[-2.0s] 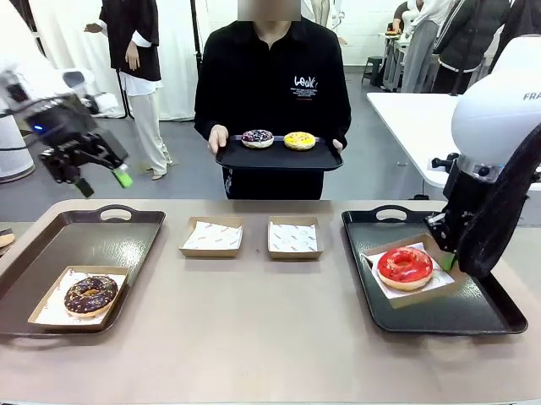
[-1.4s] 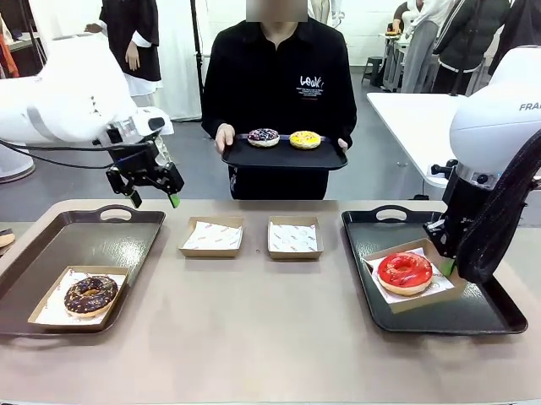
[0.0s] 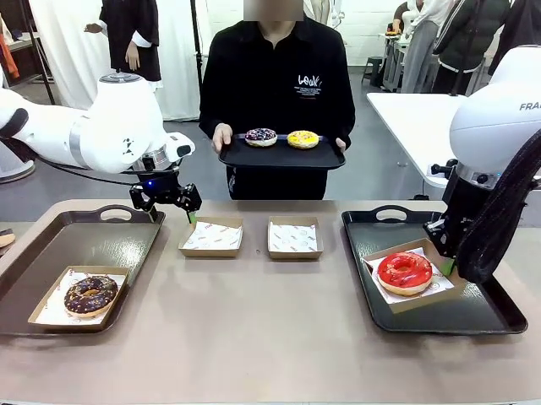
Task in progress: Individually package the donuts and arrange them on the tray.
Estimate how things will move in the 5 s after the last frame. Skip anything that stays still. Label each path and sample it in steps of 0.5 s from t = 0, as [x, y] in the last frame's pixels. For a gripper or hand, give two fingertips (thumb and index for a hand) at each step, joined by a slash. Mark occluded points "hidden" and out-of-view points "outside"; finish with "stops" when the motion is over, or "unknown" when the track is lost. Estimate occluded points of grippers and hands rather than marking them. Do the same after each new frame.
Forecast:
red glazed donut: [405, 273] [406, 271] [402, 275] [399, 280] [398, 281] [398, 282] [397, 283] [398, 284] [400, 291] stops
paper-lined cardboard box: [413, 275] [414, 273] [410, 278] [407, 282] [405, 283] [405, 284] [405, 285] [405, 286] [407, 294] stops
robot's left gripper: [191, 221]/[157, 220] [191, 226]/[157, 225] [202, 228]/[167, 229] [205, 228]/[170, 229] [205, 228]/[170, 229] [205, 229]/[170, 231] [204, 233]/[169, 234] [204, 232]/[170, 233] [194, 235]/[184, 236] [193, 236]/[183, 237] [189, 236]/[188, 236]
robot's right gripper: [447, 272]/[447, 272] [449, 272]/[448, 271] [447, 270]/[447, 270] [437, 279]/[437, 279] [439, 289]/[439, 289] [439, 288]/[439, 288] [436, 285]/[435, 285] [436, 285]/[435, 285] [454, 284]/[418, 280] [455, 284]/[417, 280] [461, 282]/[413, 277]

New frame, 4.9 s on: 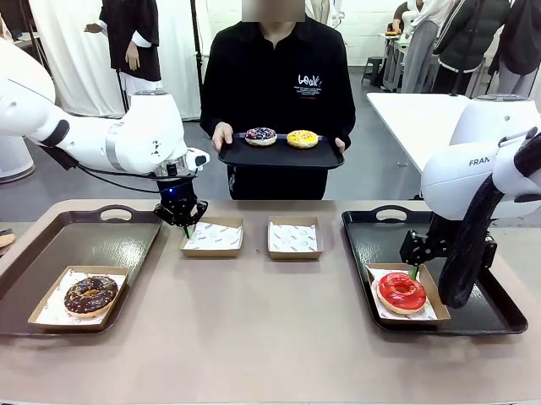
paper-lined cardboard box: [213, 237] [216, 235] [225, 197] [223, 180] [221, 186] stops
white-drizzled chocolate donut: [260, 137] [260, 135] [260, 135] [258, 135] [258, 137] [257, 139] [249, 131] [227, 176] [226, 188] stops
yellow sprinkled donut: [302, 138] [303, 138] [302, 138] [299, 137] [299, 140] [300, 142] [301, 142] [302, 140] [300, 139] [294, 141] [286, 142]
small black handleless tray: [281, 151] [281, 150] [281, 150] [278, 151] [278, 152] [280, 154] [280, 154] [282, 154] [281, 152] [275, 153] [266, 154]
hand on the left: [228, 142]/[219, 152] [229, 141]/[219, 150] [229, 141]/[219, 149] [228, 137]/[224, 144] [251, 132]/[258, 126] [271, 140]/[266, 146] [266, 132]/[258, 135] [249, 177]/[239, 188] [250, 163]/[242, 171] [232, 147]/[225, 153] [211, 146]/[205, 153]
hand on the right: [336, 140]/[341, 152] [337, 139]/[341, 151] [336, 139]/[341, 151] [333, 140]/[337, 152] [333, 142]/[337, 154] [334, 144]/[338, 155] [335, 144]/[339, 156] [336, 142]/[340, 153] [334, 140]/[339, 151] [328, 143]/[333, 152] [320, 143]/[325, 153]
robot's left gripper: [189, 236]/[188, 236] [190, 232]/[189, 232] [197, 192]/[197, 192] [194, 171]/[194, 171] stops
robot's right gripper: [461, 282]/[413, 277] [455, 269]/[411, 257] [520, 250]/[508, 210] outside outside stops

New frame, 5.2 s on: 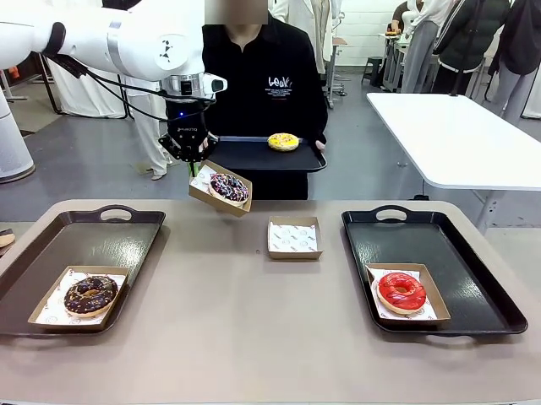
paper-lined cardboard box: [221, 188] [219, 185] [157, 194] [109, 206] [94, 218] [93, 219] [92, 217] [94, 218] [95, 220] stops
white-drizzled chocolate donut: [228, 189] [227, 186] [168, 196] [123, 210] [107, 221] stops
yellow sprinkled donut: [283, 142] [281, 141] [293, 139] [302, 139] [309, 139] [310, 138] [308, 139] [304, 141] stops
small black handleless tray: [264, 154] [262, 154] [274, 151] [283, 150] [289, 150] [289, 149] [287, 151] stops
hand on the left: [206, 145]/[201, 152] [204, 143]/[199, 150] [218, 144]/[211, 152] [229, 144]/[220, 152] [235, 143]/[227, 150] [236, 141]/[227, 150] [232, 143]/[224, 151] [228, 145]/[219, 152] stops
hand on the right: [317, 143]/[322, 152] [315, 142]/[320, 151] [327, 141]/[333, 150] [337, 141]/[341, 151] [343, 141]/[347, 152] [344, 141]/[348, 152] [342, 142]/[346, 153] outside outside outside outside
robot's left gripper: [194, 175]/[194, 175] [192, 172]/[192, 172] [136, 164]/[135, 164] [75, 196]/[75, 196] [62, 206]/[61, 206] [62, 207]/[61, 207] [62, 206]/[61, 206] [65, 205]/[64, 205] [68, 207]/[68, 207] stops
robot's right gripper: outside outside [428, 218]/[416, 183] [372, 231]/[337, 213] [372, 243]/[334, 232] [374, 241]/[336, 231] [374, 239]/[336, 231] [351, 228]/[314, 224] [340, 232]/[305, 230] stops

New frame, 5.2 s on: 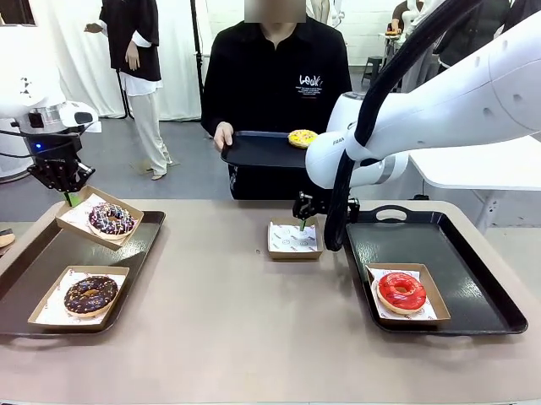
paper-lined cardboard box: [100, 218] [103, 221] [109, 228] [115, 232] [117, 233] [116, 236] [113, 240] stops
paper-lined cardboard box: [295, 238] [295, 238] [295, 238] [295, 238] [295, 238] [295, 238] [295, 238] [295, 237] [292, 227] [289, 194] [283, 181]
white-drizzled chocolate donut: [111, 221] [114, 226] [120, 231] [126, 234] [128, 233] [127, 236] stops
hand on the left: [229, 143]/[220, 150] [230, 143]/[220, 150] [230, 143]/[220, 150] [229, 143]/[220, 150] [229, 143]/[219, 150] [228, 143]/[219, 150] [227, 143]/[218, 149] [226, 143]/[217, 149] [226, 142]/[216, 149] [225, 141]/[216, 149] [236, 119]/[227, 130]
robot's left gripper: [73, 204]/[72, 204] [76, 207]/[76, 206] [84, 217]/[84, 217] [88, 221]/[87, 221] [90, 223]/[90, 223] [106, 222]/[72, 221] [106, 223]/[70, 221] [107, 222]/[70, 220] [101, 181]/[69, 197] outside outside
robot's right gripper: [336, 233]/[302, 229] [337, 240]/[304, 235] [336, 240]/[303, 235] [334, 240]/[301, 236] [334, 240]/[301, 236] [319, 242]/[312, 242] [318, 241]/[316, 241] [317, 240]/[317, 240] [315, 229]/[314, 229] [313, 196]/[312, 195] [308, 181]/[308, 181]

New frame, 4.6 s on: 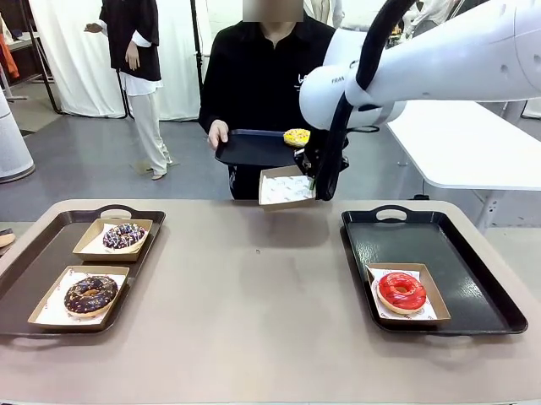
paper-lined cardboard box: [288, 187] [281, 180] [281, 178] [281, 179] [281, 179] [281, 181] [281, 181] [281, 181] [324, 191] [367, 201] [392, 208]
yellow sprinkled donut: [298, 138] [298, 137] [297, 136] [287, 127] [274, 153] [283, 176] [283, 177] [283, 177] [322, 189] [361, 201] [384, 208]
small black handleless tray: [278, 149] [277, 149] [276, 148] [275, 150] [277, 152] [278, 153] [272, 152] [260, 153] [269, 151] [278, 150] [305, 144]
hand on the left: [225, 141]/[216, 149] [238, 114]/[230, 126] [287, 129]/[302, 127] [278, 128]/[297, 127] [283, 151]/[276, 158] [286, 169]/[274, 178] [231, 139]/[222, 147] [204, 146]/[197, 155] [215, 146]/[209, 158] [226, 146]/[220, 162] [262, 143]/[259, 161]
robot's right gripper: [312, 191]/[312, 191] [308, 180]/[307, 180] [307, 178]/[306, 178] [307, 178]/[306, 178] [307, 178]/[306, 178] [307, 178]/[306, 178] [307, 178]/[306, 178] [307, 178]/[306, 178] [347, 179]/[347, 178] [414, 203]/[413, 203] [418, 208]/[418, 208]

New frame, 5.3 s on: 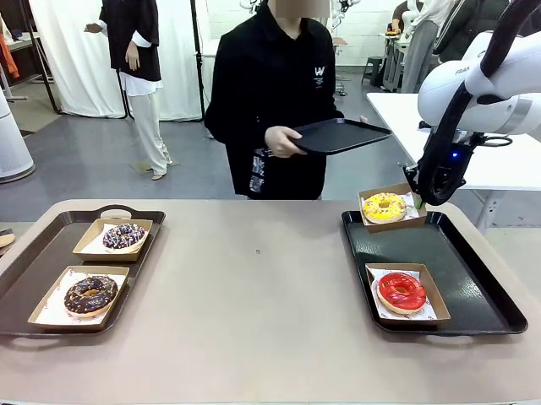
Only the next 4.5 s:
paper-lined cardboard box: [392, 208] [386, 219] [378, 225] [377, 229] [380, 233] stops
yellow sprinkled donut: [385, 208] [379, 220] [371, 226] [371, 229] [373, 234] stops
small black handleless tray: [334, 136] [365, 127] [397, 131] [430, 139] [452, 149] [456, 154] stops
hand on the left: [301, 137]/[305, 153] [345, 133]/[347, 145] [385, 147]/[389, 158] [419, 156]/[426, 165] [456, 166]/[465, 175] [472, 170]/[481, 178] stops
hand on the right: [360, 117]/[366, 122] outside [389, 112]/[393, 117] outside outside outside outside outside [430, 137]/[438, 135] [431, 138]/[439, 136]
robot's right gripper: [418, 208]/[418, 208] [412, 217]/[411, 217] [400, 222]/[399, 222] [401, 228]/[400, 228] [407, 228]/[397, 228] [417, 225]/[389, 225] [421, 220]/[385, 218] [454, 216]/[426, 192] [517, 241]/[513, 205] [523, 253]/[522, 218]

